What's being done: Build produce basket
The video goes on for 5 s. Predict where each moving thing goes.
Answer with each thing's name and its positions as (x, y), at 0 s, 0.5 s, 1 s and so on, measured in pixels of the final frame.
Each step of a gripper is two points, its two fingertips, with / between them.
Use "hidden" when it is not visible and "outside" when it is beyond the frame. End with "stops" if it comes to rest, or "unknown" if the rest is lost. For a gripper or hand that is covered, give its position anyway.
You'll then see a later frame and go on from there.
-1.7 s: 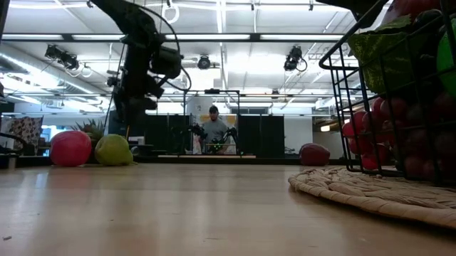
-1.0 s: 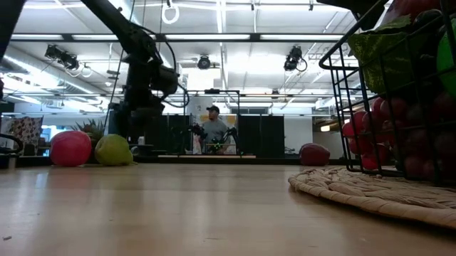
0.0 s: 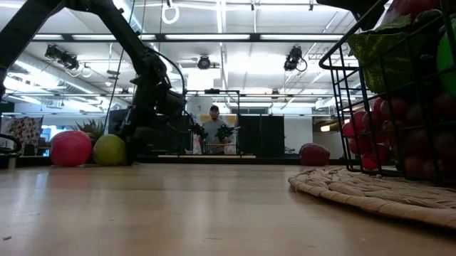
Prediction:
green pear: (110, 150) (165, 100) (220, 50) (275, 0) hidden hidden (391, 1) (381, 7) stops
robot's left gripper: (120, 162)/(126, 165) (131, 153)/(136, 155) (227, 76)/(232, 70) outside outside outside outside outside outside (245, 37)/(246, 24) (221, 77)/(220, 71)
robot's right gripper: outside/(316, 1) outside/(316, 0) outside/(315, 2) outside/(324, 2) outside/(382, 32) (415, 19)/(397, 52) (416, 22)/(398, 54) (415, 23)/(397, 55) (404, 20)/(389, 50) outside outside

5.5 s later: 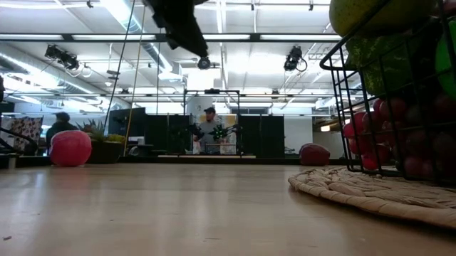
green pear: (381, 7) (398, 4) hidden hidden hidden hidden hidden hidden hidden hidden hidden
bright red apple: (71, 149) (71, 149) (71, 149) (71, 149) (71, 149) (63, 148) (53, 148) (43, 147) stops
robot's left gripper: (206, 56)/(206, 50) (190, 83)/(189, 77) (188, 87)/(186, 82) (188, 93)/(186, 91) (141, 112)/(143, 117) (115, 116)/(124, 125) (80, 120)/(92, 128) (63, 141)/(73, 146) (83, 146)/(93, 147) (113, 124)/(122, 120) (59, 115)/(75, 113)
robot's right gripper: outside (351, 9)/(339, 37) outside outside outside (295, 29)/(302, 25) (292, 13)/(301, 7) (303, 36)/(313, 28) (286, 39)/(299, 28) (249, 58)/(266, 48) (194, 67)/(206, 70)

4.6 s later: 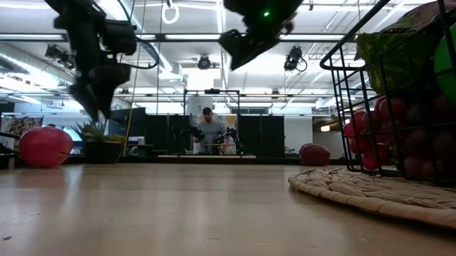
bright red apple: (46, 147) (46, 147) (46, 147) (46, 147) (47, 147) (52, 148) (76, 147) (122, 148) (141, 149) (144, 149) (151, 149)
robot's left gripper: (99, 122)/(110, 118) (50, 114)/(66, 113) (48, 114)/(67, 114) (38, 118)/(59, 122) (38, 129)/(56, 132) (40, 135)/(57, 139) (63, 134)/(74, 137) (109, 120)/(114, 120) (128, 111)/(130, 111) (135, 138)/(143, 132) (83, 139)/(89, 136)
robot's right gripper: (236, 67)/(251, 58) (191, 69)/(203, 74) (201, 96)/(211, 100) (209, 110)/(216, 116) (212, 115)/(219, 121) (216, 119)/(223, 125) (217, 120)/(223, 126) (246, 134)/(252, 136) (229, 67)/(240, 76) (201, 99)/(214, 107) (190, 93)/(205, 108)

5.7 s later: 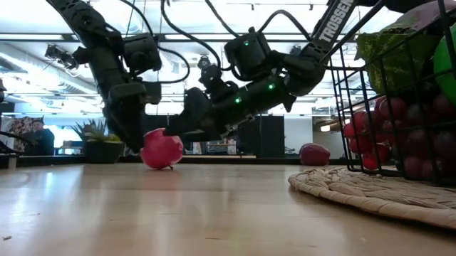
bright red apple: (162, 149) (180, 151) (185, 151) (224, 131) (293, 62) hidden hidden hidden hidden hidden hidden
robot's left gripper: (137, 152)/(141, 147) (159, 142)/(162, 135) (172, 133)/(175, 125) (192, 98)/(196, 91) (208, 72)/(212, 65) (216, 60)/(219, 51) (216, 59)/(219, 49) (214, 64)/(217, 55) (214, 64)/(217, 55) (213, 66)/(216, 58) (211, 70)/(214, 63)
robot's right gripper: (168, 131)/(187, 138) (172, 132)/(191, 140) (177, 139)/(193, 145) (211, 133)/(224, 133) (270, 48)/(277, 66) outside/(381, 27) outside outside outside/(413, 38) (310, 61)/(326, 75) (318, 108)/(321, 108)

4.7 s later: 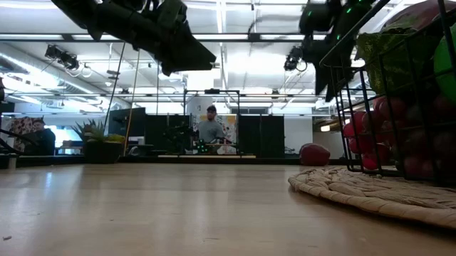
black wire basket with produce: (399, 96) (399, 96) (399, 96) (399, 96) (399, 96) (399, 96) (398, 96) (394, 97) (390, 97) stops
robot's right gripper: (316, 93)/(327, 100) (313, 110)/(313, 109) (316, 120)/(319, 119) (283, 116)/(297, 117) (316, 120)/(329, 119) (324, 136)/(339, 134) (320, 150)/(333, 143) (327, 149)/(330, 140) (318, 149)/(322, 141) (319, 156)/(323, 144) (316, 154)/(320, 147)

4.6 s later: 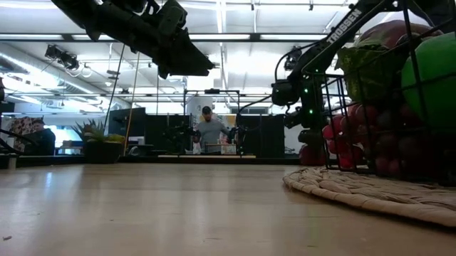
dark red apple: (314, 154) (316, 151) (316, 123) (296, 55) hidden hidden hidden hidden hidden hidden hidden
robot's left gripper: (209, 74)/(213, 67) (209, 74)/(212, 68) (208, 75)/(212, 69) (209, 75)/(212, 69) (209, 75)/(212, 68) (210, 71)/(214, 64) (210, 71)/(215, 62) (211, 66)/(215, 55) stops
robot's right gripper: (318, 156)/(323, 144) (317, 154)/(320, 147) (319, 127)/(322, 123) (305, 30)/(313, 41) outside outside outside outside outside outside outside

